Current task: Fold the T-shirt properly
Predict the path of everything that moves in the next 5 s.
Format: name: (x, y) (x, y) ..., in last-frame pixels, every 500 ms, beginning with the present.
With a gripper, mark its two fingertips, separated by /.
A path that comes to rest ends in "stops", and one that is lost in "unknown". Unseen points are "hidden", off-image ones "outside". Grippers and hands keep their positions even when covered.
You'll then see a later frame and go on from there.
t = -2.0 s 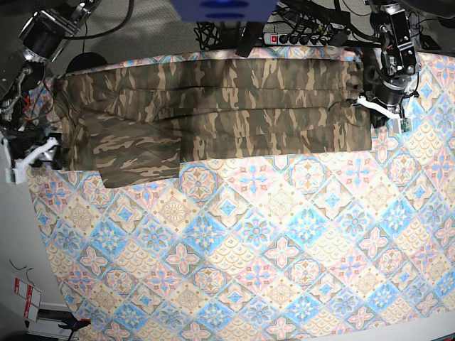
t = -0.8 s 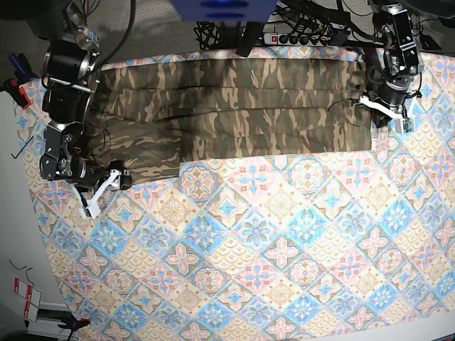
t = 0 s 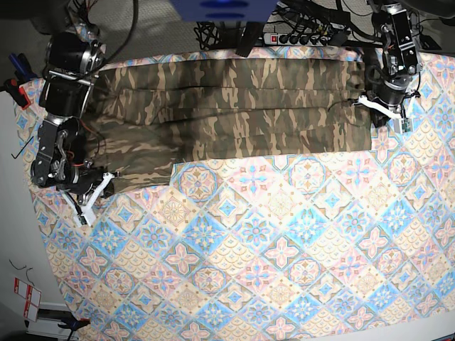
robot's left gripper: (372, 120)/(372, 120) (373, 122)/(373, 122) (373, 122)/(373, 122) (373, 120)/(373, 120) (373, 120)/(373, 120) (373, 120)/(373, 120) (364, 121)/(364, 121) (373, 122)/(353, 124) (390, 106)/(370, 110) (383, 109)/(364, 113) (361, 114)/(343, 119)
robot's right gripper: (111, 182)/(110, 182) (101, 159)/(100, 159) (102, 144)/(101, 144) (102, 126)/(101, 126) (99, 105)/(98, 106) (104, 102)/(87, 104) (119, 110)/(108, 112) (103, 123)/(103, 123) (99, 116)/(99, 116) stops

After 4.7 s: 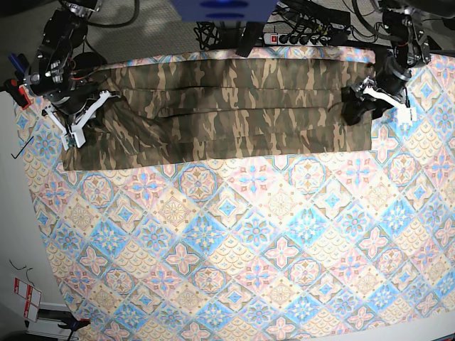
camouflage T-shirt: (214, 112) (216, 112) (247, 112) (251, 112) (242, 112) (231, 112) (222, 112) (220, 112) stops
robot's left gripper: (364, 111)/(344, 114) (352, 115)/(344, 117) (389, 120)/(388, 121) (396, 114)/(394, 114) (374, 111)/(372, 111) (329, 118)/(327, 118) (279, 130)/(277, 129) (270, 137)/(268, 136) (268, 133)/(265, 132) (257, 129)/(254, 128) (254, 133)/(250, 132)

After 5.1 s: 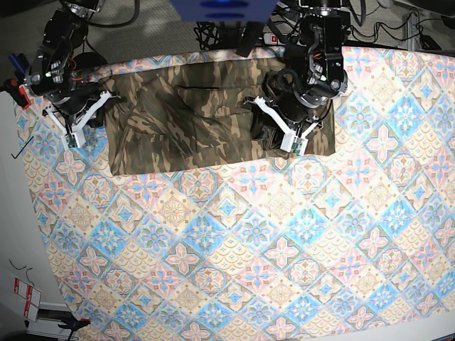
robot's left gripper: (255, 134)/(248, 132) (240, 133)/(222, 125) (258, 139)/(254, 137) (376, 114)/(375, 114) (391, 94)/(390, 94) (378, 95)/(377, 95) (315, 97)/(314, 97) (298, 78)/(298, 78) (311, 69)/(310, 69) (357, 92)/(356, 91) (399, 89)/(399, 89)
robot's right gripper: (100, 116)/(100, 116) (100, 116)/(100, 116) (107, 113)/(107, 113) (212, 81)/(211, 82) (207, 89)/(199, 95) (211, 92)/(202, 99) (148, 98)/(148, 98) (142, 102)/(142, 102) (155, 94)/(155, 94) (204, 83)/(204, 83) (213, 84)/(213, 84)

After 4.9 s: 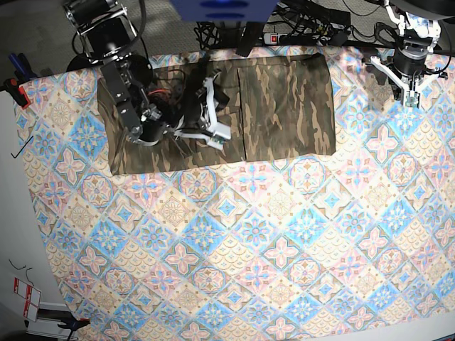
robot's left gripper: (396, 90)/(395, 90) (406, 76)/(406, 76) (406, 77)/(406, 77) (377, 81)/(377, 81) (353, 106)/(349, 105) (379, 94)/(356, 94) (366, 91)/(366, 91) (366, 96)/(366, 96) (375, 88)/(375, 88) stops
robot's right gripper: (214, 92)/(214, 92) (218, 88)/(215, 93) (213, 86)/(210, 91) (168, 120)/(168, 120) (119, 124)/(118, 124) (111, 120)/(110, 120) (111, 118)/(111, 118) (85, 122)/(85, 122) (96, 122)/(89, 121) (114, 127)/(106, 125) (115, 124)/(104, 122)

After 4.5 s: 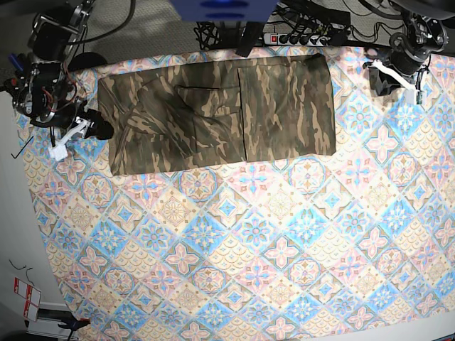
robot's left gripper: (375, 87)/(375, 87) (376, 87)/(375, 87) (375, 87)/(375, 87) (375, 88)/(375, 88) (371, 88)/(370, 88) (361, 89)/(360, 89) (359, 83)/(359, 83) (360, 90)/(360, 90) (359, 95)/(359, 95) stops
robot's right gripper: (114, 127)/(106, 125) (115, 124)/(104, 122) (120, 121)/(108, 120) (114, 128)/(104, 125) (95, 124)/(86, 118) (112, 115)/(100, 111) (121, 124)/(111, 119) (131, 119)/(119, 117) (149, 120)/(137, 119) (145, 118)/(143, 117) (142, 119)/(141, 119)

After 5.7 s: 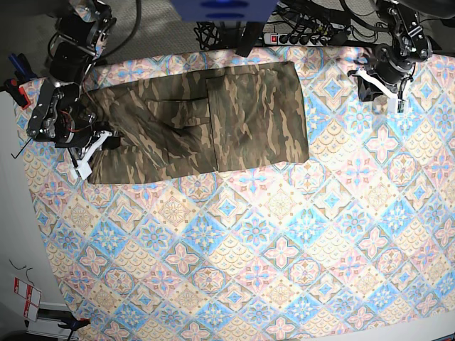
camouflage T-shirt: (196, 123) (187, 125) (182, 128) (189, 127) (194, 129) (197, 129) (199, 129) (201, 129) (201, 129) (205, 129) (210, 129)
robot's left gripper: (359, 93)/(359, 93) (360, 93)/(360, 93) (360, 94)/(360, 94) (360, 95)/(360, 95) (340, 97)/(340, 97) (291, 107)/(290, 107) (275, 127)/(275, 127) (279, 123)/(279, 123) (297, 121)/(297, 121) (315, 115)/(315, 115) (334, 110)/(334, 110)
robot's right gripper: (116, 131)/(115, 131) (97, 130)/(95, 130) (102, 142)/(101, 143) (120, 142)/(119, 143) (135, 141)/(133, 141) (145, 140)/(144, 140) (146, 136)/(144, 136) (155, 132)/(153, 133) (153, 133)/(152, 134) (154, 133)/(152, 134) (189, 130)/(187, 131)

